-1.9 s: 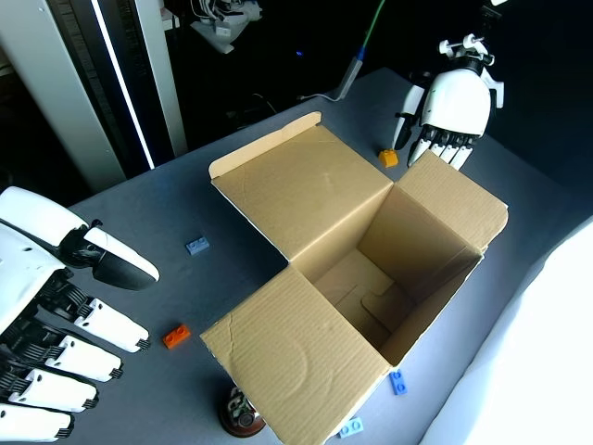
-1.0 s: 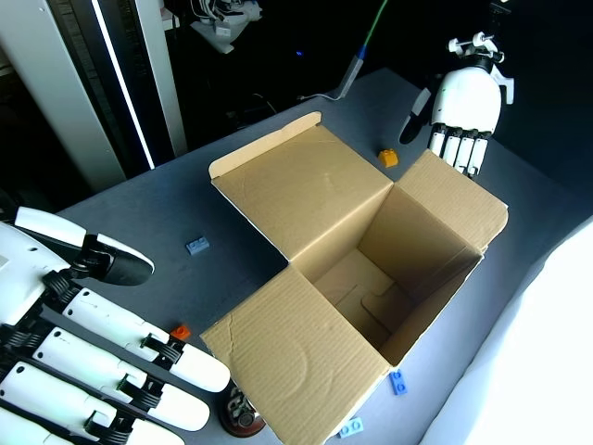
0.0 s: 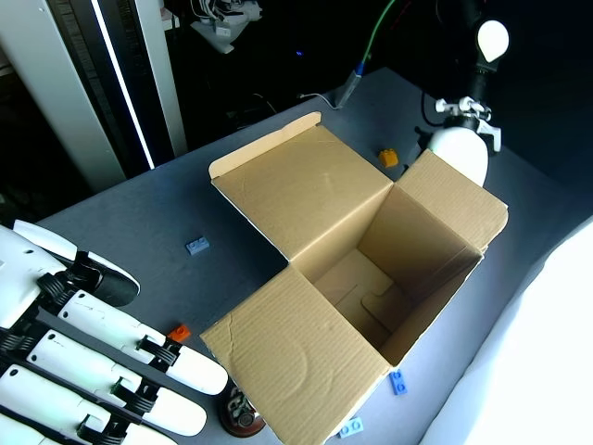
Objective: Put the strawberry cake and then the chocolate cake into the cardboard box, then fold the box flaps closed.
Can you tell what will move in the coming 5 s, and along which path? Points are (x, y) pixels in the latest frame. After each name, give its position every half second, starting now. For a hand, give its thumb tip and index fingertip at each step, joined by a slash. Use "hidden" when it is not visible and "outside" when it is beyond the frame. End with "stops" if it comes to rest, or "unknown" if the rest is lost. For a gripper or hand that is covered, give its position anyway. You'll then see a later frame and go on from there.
cream and red strawberry cake: hidden hidden hidden hidden hidden hidden hidden hidden (425, 141) (438, 132) (452, 122)
right robot hand: (406, 182)/(422, 207) (409, 185)/(424, 212) (412, 189)/(426, 217) (415, 192)/(428, 221) (420, 195)/(430, 220) (418, 192)/(426, 214) (414, 180)/(422, 198) (410, 165)/(419, 182) (407, 149)/(417, 165) (418, 136)/(428, 154) (432, 125)/(441, 144)

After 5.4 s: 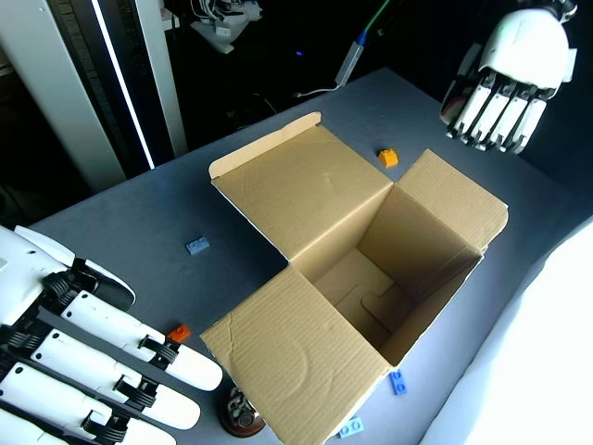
cream and red strawberry cake: (462, 113) (456, 114) (449, 115) (438, 131) (421, 157) (401, 182) (381, 208) (363, 242) (353, 278) (364, 296) (369, 304)
cardboard box with flaps: (352, 269) (352, 269) (352, 269) (352, 269) (352, 271) (353, 276) (354, 281) (353, 278) (352, 272) stops
left robot hand: (131, 302)/(220, 380) (131, 306)/(217, 387) (131, 309)/(214, 394) (131, 311)/(215, 395) (131, 311)/(216, 394) (133, 308)/(215, 395) (135, 306)/(215, 396) (137, 305)/(215, 398) (137, 307)/(212, 405) (133, 320)/(204, 430) (142, 332)/(206, 443)
right robot hand: (443, 118)/(450, 135) (436, 118)/(436, 138) (429, 119)/(422, 141) (416, 134)/(401, 159) (399, 157)/(378, 187) (381, 173)/(358, 214) (364, 190)/(338, 241) (357, 191)/(339, 261) (365, 182)/(363, 270) (403, 167)/(421, 250) (430, 153)/(459, 228)

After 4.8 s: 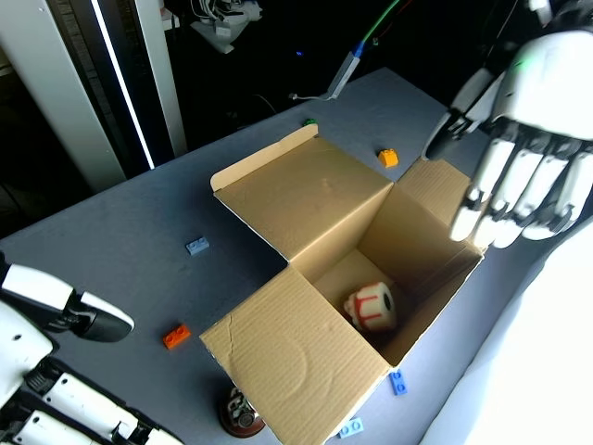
cream and red strawberry cake: (371, 307) (366, 301) (361, 294) stops
left robot hand: (132, 327)/(199, 443) (158, 339)/(217, 443) (185, 350)/(235, 443) (218, 365)/(269, 443) (234, 370)/(285, 443) (235, 374)/(284, 443) (233, 379)/(278, 440) (233, 384)/(270, 434) (225, 389)/(257, 436) (198, 422)/(227, 443) (220, 405)/(258, 421)
right robot hand: (426, 158)/(456, 238) (435, 145)/(464, 212) (444, 132)/(472, 186) (434, 139)/(465, 175) (427, 144)/(460, 172) (421, 140)/(449, 167) (414, 130)/(438, 160) (410, 126)/(436, 157) (408, 122)/(434, 154) (406, 121)/(431, 153) (405, 122)/(427, 154)

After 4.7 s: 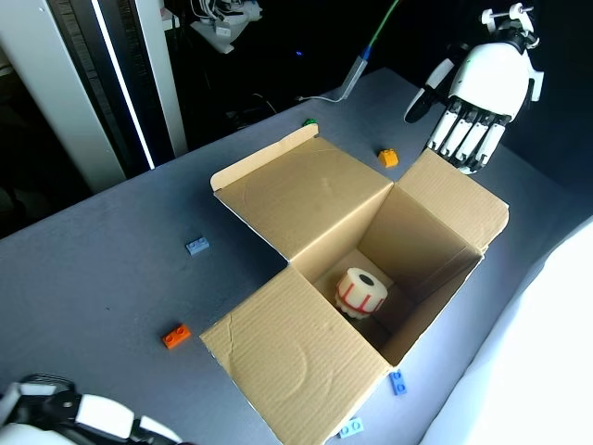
cream and red strawberry cake: (360, 293) (360, 293) (360, 293) hidden hidden hidden hidden (372, 308) stops
brown chocolate cake: hidden hidden (315, 341) (357, 271) hidden hidden hidden hidden (324, 298) stops
left robot hand: (183, 443)/(213, 443) (245, 378)/(288, 404) (306, 311)/(363, 363) (341, 247)/(405, 290) (366, 236)/(434, 271) (363, 234)/(433, 268) (358, 201)/(479, 265) (336, 183)/(453, 254) (296, 203)/(407, 304) (242, 264)/(346, 403) (207, 307)/(287, 443)
right robot hand: (406, 121)/(429, 153) (405, 122)/(425, 155) (404, 122)/(422, 158) (400, 122)/(412, 163) (400, 122)/(412, 163) (400, 123)/(413, 163) (403, 125)/(420, 160) (414, 130)/(438, 163) (416, 130)/(442, 161) (409, 130)/(428, 167) (393, 135)/(405, 185)

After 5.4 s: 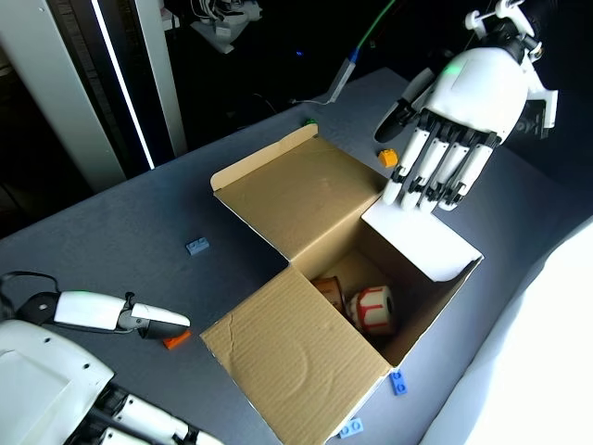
cardboard box with flaps: (342, 277) (342, 277) (341, 276) (345, 270) (351, 261) stops
left robot hand: (189, 326)/(243, 443) (210, 309)/(254, 423) (231, 292)/(266, 401) (261, 272)/(303, 398) (285, 238)/(345, 348) (297, 211)/(358, 295) (304, 208)/(359, 283) (312, 206)/(367, 282) (273, 233)/(323, 334) (204, 284)/(242, 420) (158, 290)/(186, 436)
right robot hand: (377, 140)/(386, 202) (370, 147)/(378, 211) (363, 155)/(369, 219) (370, 153)/(378, 218) (401, 144)/(419, 209) (423, 123)/(446, 184) (405, 111)/(419, 167) (373, 113)/(380, 166) (346, 117)/(352, 160) (322, 121)/(328, 150) (299, 113)/(309, 146)

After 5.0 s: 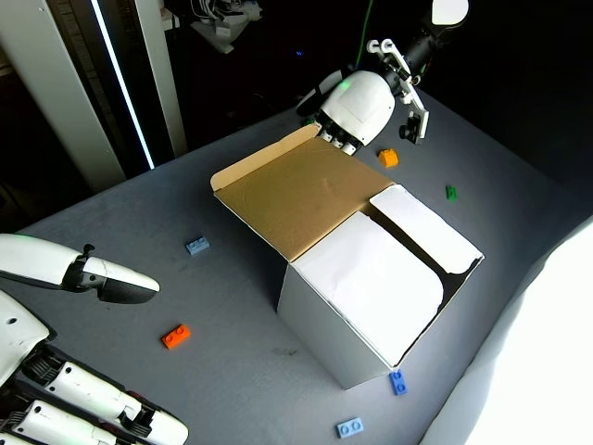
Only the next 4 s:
cardboard box with flaps: (352, 258) (355, 246) (367, 253) (382, 278) (379, 286) stops
left robot hand: (158, 290)/(186, 436) (159, 285)/(190, 427) (161, 281)/(192, 420) (165, 275)/(197, 414) (170, 270)/(204, 408) (169, 271)/(202, 408) (167, 273)/(197, 408) (167, 273)/(184, 396) (168, 273)/(176, 389)
right robot hand: (299, 113)/(309, 146) (312, 99)/(329, 144) (328, 92)/(343, 148) (349, 112)/(359, 178) (364, 148)/(381, 221) (370, 162)/(389, 238) (376, 152)/(396, 226) (387, 116)/(406, 178) (393, 94)/(411, 149)

